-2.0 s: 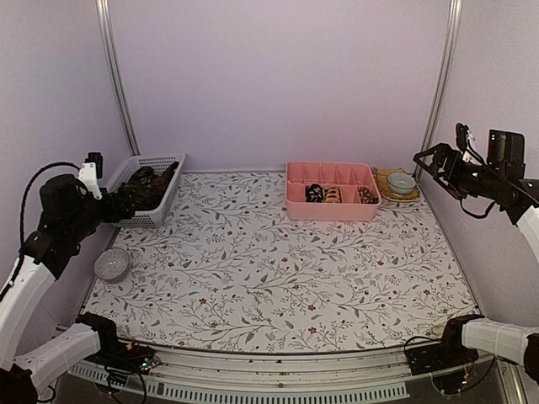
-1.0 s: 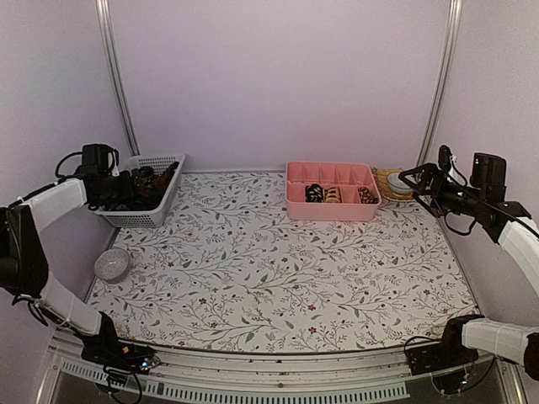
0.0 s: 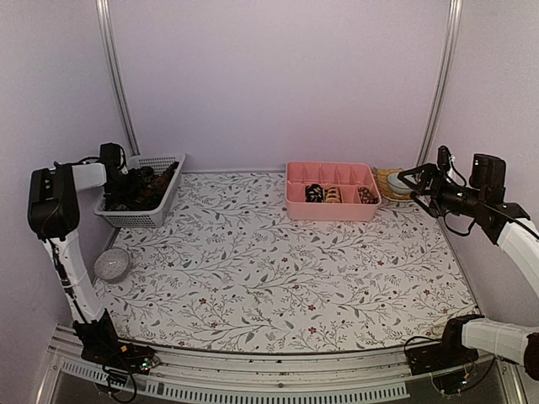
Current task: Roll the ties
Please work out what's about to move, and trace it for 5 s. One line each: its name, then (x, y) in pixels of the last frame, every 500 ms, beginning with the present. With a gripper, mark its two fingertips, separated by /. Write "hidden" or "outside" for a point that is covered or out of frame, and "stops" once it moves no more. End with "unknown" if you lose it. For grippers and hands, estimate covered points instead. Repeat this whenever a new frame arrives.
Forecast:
brown and green patterned tie: (153, 188) (148, 181) (148, 170) (176, 148) (227, 166) (286, 191) (258, 232) (239, 251) (236, 251) (236, 251) (240, 252)
robot's left gripper: (128, 192)/(144, 183) (137, 183)/(138, 183) (138, 149)/(138, 149) (167, 117)/(167, 117) (232, 127)/(232, 127) (274, 141)/(274, 141) (212, 197)/(227, 194) (190, 191)/(222, 184) (185, 208)/(217, 206) (187, 220)/(215, 220) (189, 223)/(215, 225)
robot's right gripper: (399, 175)/(410, 194) (399, 174)/(410, 193) (399, 173)/(409, 193) (397, 171)/(406, 191) (389, 175)/(397, 193) (386, 177)/(393, 195) (368, 190)/(378, 205) (325, 225)/(345, 230) (301, 243)/(320, 242) (294, 255)/(305, 251) (305, 255)/(307, 255)

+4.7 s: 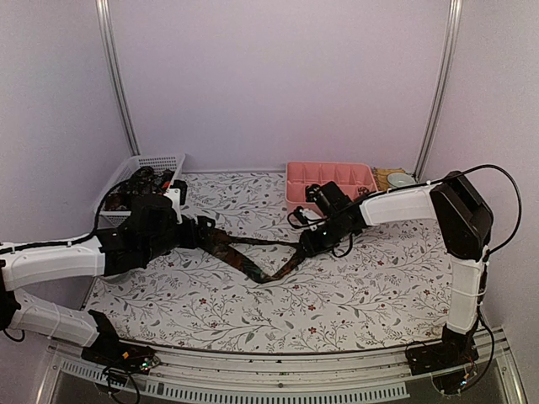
brown and green patterned tie: (236, 251) (242, 252) (273, 265) (273, 264) (271, 263) (270, 262) (273, 258) (275, 244) stops
robot's left gripper: (187, 222)/(214, 223) (194, 225)/(220, 230) (260, 233)/(278, 260) (316, 258)/(324, 287) (323, 289)/(325, 309) (325, 287)/(326, 294) (326, 257)/(326, 257) (314, 184)/(314, 184) (303, 191)/(303, 191) (290, 194)/(290, 194) (287, 200)/(287, 200)
robot's right gripper: (297, 255)/(304, 253) (307, 257)/(308, 256) (339, 264)/(342, 262) (350, 243)/(372, 238) (375, 215)/(397, 215) (374, 215)/(395, 216) (362, 215)/(380, 214) (333, 223)/(341, 212) (314, 219)/(321, 209) (317, 218)/(325, 199) (305, 215)/(306, 211)

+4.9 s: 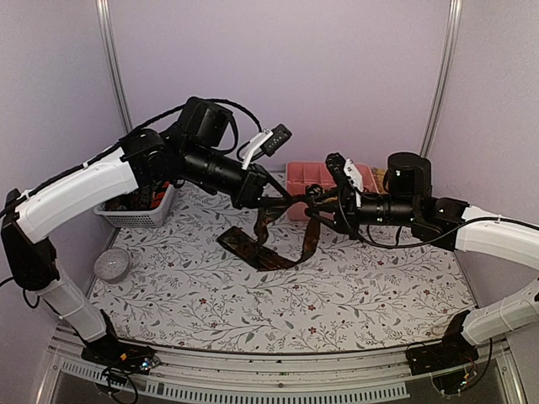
brown and green patterned tie: (272, 242) (277, 248) (280, 247) (282, 244) (282, 242) (282, 241) (290, 247) (292, 246) (291, 239) (290, 234) (288, 233)
robot's left gripper: (290, 200)/(290, 200) (274, 190)/(277, 198) (255, 166)/(257, 201) (276, 178)/(287, 214) (290, 178)/(299, 197) (297, 176)/(300, 180) (278, 145)/(292, 163) (268, 166)/(287, 204) (293, 189)/(312, 227) (307, 193)/(323, 218) (317, 196)/(322, 203)
robot's right gripper: (305, 213)/(308, 204) (305, 230)/(304, 228) (306, 213)/(306, 212) (295, 192)/(295, 191) (295, 188)/(294, 188) (292, 199)/(288, 195) (307, 217)/(301, 197) (307, 218)/(300, 199) (305, 200)/(295, 186) (307, 190)/(296, 177) (305, 187)/(294, 175)

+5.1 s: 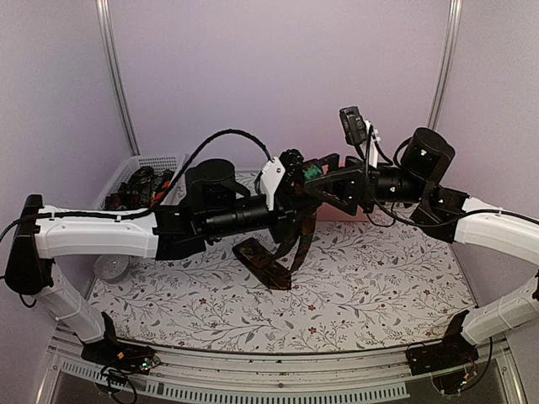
brown and green patterned tie: (288, 233) (282, 224) (256, 214) (228, 211) (203, 239) (202, 256) (228, 259) (254, 263) (273, 265) (302, 263) (302, 263)
robot's left gripper: (320, 198)/(321, 201) (307, 185)/(307, 185) (255, 110)/(255, 110) (216, 122)/(216, 122) (170, 154)/(170, 154) (148, 178)/(155, 177) (139, 200)/(174, 193) (158, 206)/(192, 206) (211, 224)/(234, 243) (230, 234)/(241, 255) (235, 251)/(242, 267)
robot's right gripper: (304, 186)/(294, 174) (297, 195)/(296, 177) (290, 217)/(296, 199) (277, 271)/(289, 263) (275, 283)/(288, 279) (290, 277)/(304, 276) (360, 253)/(379, 258) (339, 254)/(356, 255) (337, 269)/(354, 268) (367, 250)/(388, 250) (346, 232)/(366, 230)

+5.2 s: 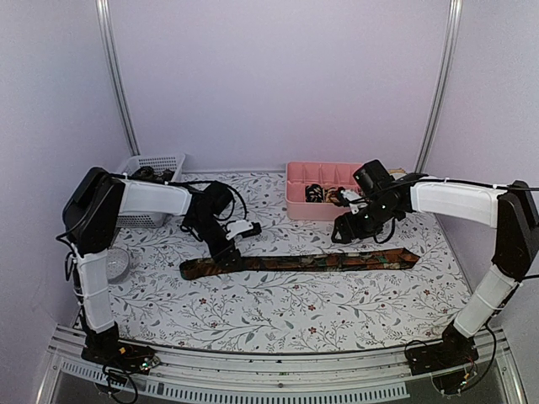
robot's left gripper: (235, 256)/(241, 269) (239, 263)/(240, 263) (227, 244)/(236, 257) (201, 237)/(218, 252) (203, 266)/(219, 285) (198, 269)/(207, 280) (195, 266)/(205, 278) (180, 234)/(203, 246) (175, 254)/(197, 255) (176, 260)/(195, 260) (183, 267)/(194, 267)
robot's right gripper: (333, 239)/(352, 235) (319, 247)/(335, 239) (303, 252)/(316, 241) (280, 265)/(291, 247) (287, 279)/(296, 260) (289, 282)/(298, 263) (290, 282)/(298, 263) (285, 280)/(294, 264) (291, 256)/(307, 244) (322, 254)/(341, 246) (349, 256)/(366, 248)

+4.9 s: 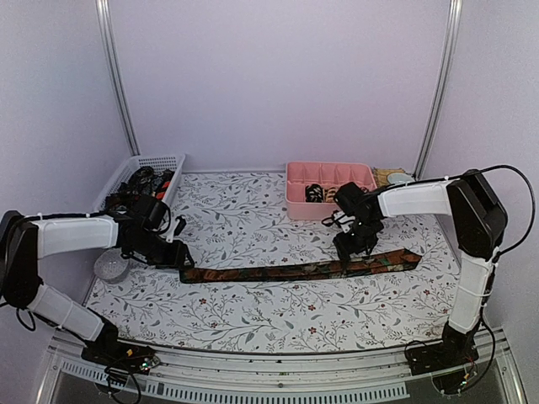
robot's left gripper: (182, 265)/(194, 265) (190, 267)/(199, 267) (180, 267)/(196, 268) (179, 237)/(197, 235) (197, 265)/(197, 265) (193, 274)/(193, 274) (192, 277)/(192, 277) (184, 263)/(187, 261) (178, 274)/(181, 273) (178, 277)/(179, 276) (169, 273)/(180, 267)
robot's right gripper: (341, 257)/(359, 249) (367, 251)/(385, 243) (372, 249)/(390, 242) (350, 238)/(367, 234) (317, 222)/(331, 222) (312, 224)/(325, 223) (296, 226)/(308, 226) (250, 246)/(259, 246) (238, 269)/(248, 270) (245, 278)/(255, 279) (241, 270)/(251, 264)

